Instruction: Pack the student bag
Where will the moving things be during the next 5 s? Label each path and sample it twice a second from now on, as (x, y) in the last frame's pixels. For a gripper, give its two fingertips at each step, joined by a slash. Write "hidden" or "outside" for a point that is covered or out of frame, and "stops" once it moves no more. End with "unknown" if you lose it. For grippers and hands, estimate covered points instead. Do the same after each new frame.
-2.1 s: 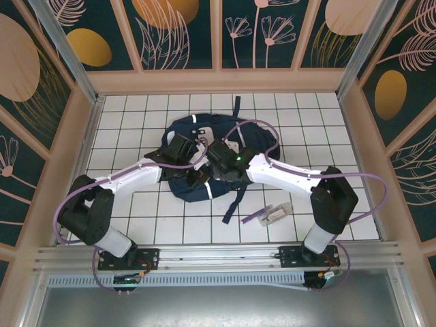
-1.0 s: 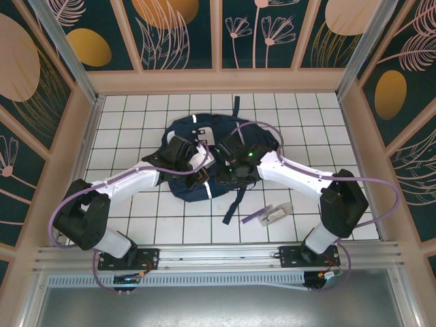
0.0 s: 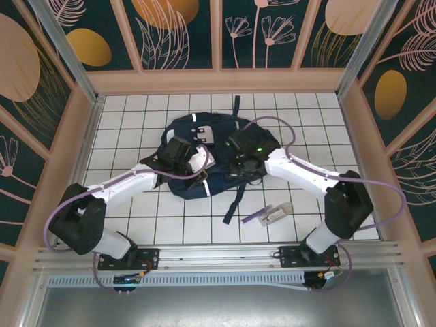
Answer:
navy blue backpack: (215, 154) (214, 144) (212, 140) (210, 142) (209, 141) (205, 140) (195, 143) (189, 146) (190, 146) (194, 144) (197, 144)
robot's left gripper: (205, 174)/(205, 174) (191, 158)/(193, 162) (159, 133)/(175, 129) (174, 163)/(180, 157) (178, 157)/(178, 157) (164, 146)/(166, 145) (146, 162)/(158, 155) (155, 170)/(155, 170) (159, 164)/(159, 164) (180, 154)/(192, 158) (205, 154)/(217, 159)
robot's right gripper: (237, 171)/(237, 171) (264, 167)/(264, 167) (201, 176)/(201, 176) (190, 177)/(190, 177) (201, 178)/(201, 178) (226, 172)/(226, 172) (169, 178)/(169, 178) (177, 190)/(177, 190) (227, 162)/(227, 162) (244, 153)/(253, 152) (260, 147)/(271, 147)

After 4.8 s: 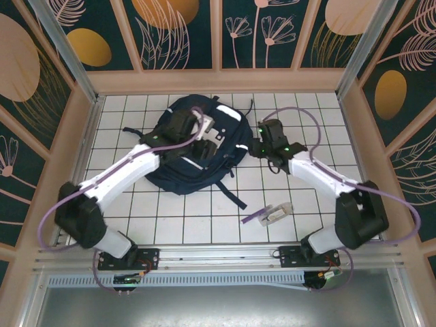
navy blue backpack: (197, 144) (198, 145) (207, 148) (209, 152) (208, 155) (208, 155) (209, 154) (210, 153) (212, 150) (215, 146) (216, 145)
robot's left gripper: (200, 141)/(212, 147) (203, 159)/(211, 161) (223, 148)/(223, 148) (227, 155)/(227, 155) (226, 159)/(226, 159) (226, 159)/(226, 159) (226, 158)/(226, 158) (226, 156)/(226, 156) (233, 152)/(233, 152) (223, 136)/(230, 134) (206, 171)/(213, 170)
robot's right gripper: (253, 145)/(263, 145) (255, 153)/(266, 153) (232, 171)/(236, 161) (230, 162)/(232, 150) (229, 168)/(229, 159) (227, 169)/(227, 162) (225, 177)/(226, 173) (222, 180)/(222, 180) (197, 205)/(198, 197) (229, 184)/(231, 173) (232, 179)/(233, 168)

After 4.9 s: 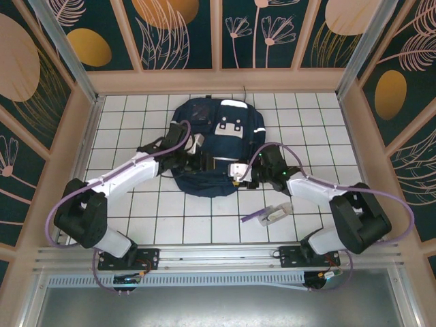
navy blue backpack: (217, 145) (216, 145) (214, 146) (212, 148) (210, 151) (214, 154) (221, 155) (227, 155) stops
robot's left gripper: (206, 167)/(213, 166) (210, 170)/(218, 168) (207, 170)/(217, 167) (210, 167)/(210, 167) (195, 170)/(195, 170) (202, 172)/(202, 172) (180, 160)/(180, 160) (165, 147)/(178, 149) (186, 146)/(198, 168) (214, 147)/(214, 147) (214, 143)/(214, 143)
robot's right gripper: (233, 180)/(233, 169) (229, 167)/(229, 167) (219, 160)/(219, 160) (217, 162)/(217, 162) (231, 164)/(231, 157) (213, 168)/(213, 168) (224, 163)/(224, 162) (230, 158)/(230, 157) (228, 157)/(228, 155) (232, 144)/(253, 130) (277, 191)/(289, 212)

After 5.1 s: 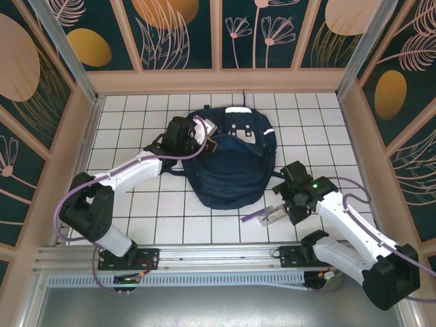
clear plastic stationery case: (275, 214) (275, 215) (277, 213) (260, 189) (242, 166) (239, 159) (237, 157) (237, 156) (231, 148) (227, 145) (228, 145)
robot's left gripper: (214, 142)/(214, 142) (213, 142)/(213, 142) (212, 142)/(212, 142) (213, 142)/(213, 142) (217, 147)/(217, 147) (219, 149)/(219, 149) (220, 150)/(220, 150) (219, 147)/(219, 147) stops
robot's right gripper: (278, 195)/(290, 215) (275, 208)/(287, 226) (282, 207)/(288, 218) (277, 188)/(280, 197) (243, 153)/(248, 171) (249, 165)/(252, 172) (235, 156)/(236, 158) (239, 158)/(244, 161) (230, 155)/(230, 155) (237, 161)/(244, 164) (257, 209)/(263, 219)

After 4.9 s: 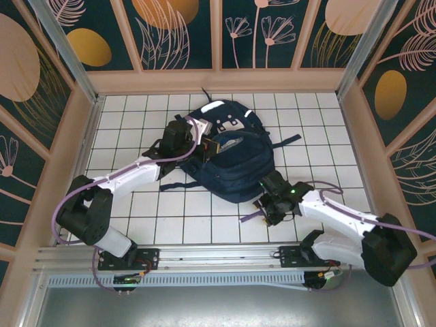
navy blue backpack: (227, 151) (227, 151) (227, 151) (227, 151) (226, 151) (224, 151) (220, 151) (213, 153) (208, 155) (207, 156) (206, 159)
purple pen: (255, 215) (257, 217) (248, 172) (240, 148) (237, 146) hidden hidden hidden hidden hidden hidden
robot's left gripper: (217, 144)/(217, 144) (216, 147)/(216, 147) (217, 148)/(217, 148) (217, 147)/(217, 147) (217, 150)/(218, 151) (209, 132)/(215, 147) (207, 143)/(214, 149) (207, 175)/(212, 183) (210, 163)/(211, 178) (223, 170)/(223, 170) (225, 172)/(225, 172)
robot's right gripper: (257, 209)/(263, 219) (260, 215)/(261, 217) (248, 161)/(249, 162) (247, 147)/(253, 160) (257, 147)/(258, 148) (263, 147)/(270, 150) (252, 157)/(254, 157) (238, 141)/(240, 141) (244, 131)/(252, 134) (239, 181)/(246, 183) (237, 177)/(239, 177)

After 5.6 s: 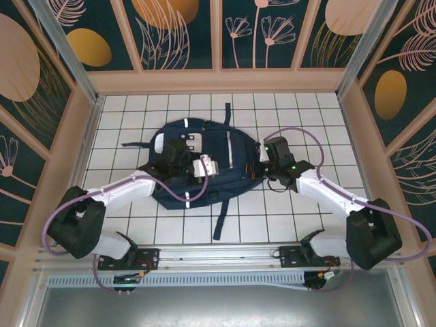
navy blue backpack: (204, 163) (213, 146) (214, 143) (211, 144) (201, 140) (190, 141) (184, 145) stops
robot's left gripper: (213, 170)/(213, 170) (169, 128)/(180, 130) (179, 158)/(187, 152) (186, 158)/(186, 158) (176, 153)/(176, 153) (145, 135)/(152, 131) (140, 167)/(149, 162) (145, 165)/(145, 165) (149, 164)/(149, 164) (119, 141)/(142, 136) (110, 154)/(136, 150)
robot's right gripper: (249, 168)/(249, 168) (207, 171)/(207, 171) (197, 171)/(197, 171) (195, 174)/(195, 174) (228, 170)/(228, 170) (181, 178)/(181, 178) (169, 181)/(169, 181) (184, 181)/(184, 181) (202, 169)/(209, 167) (257, 145)/(284, 140) (298, 158)/(322, 163)

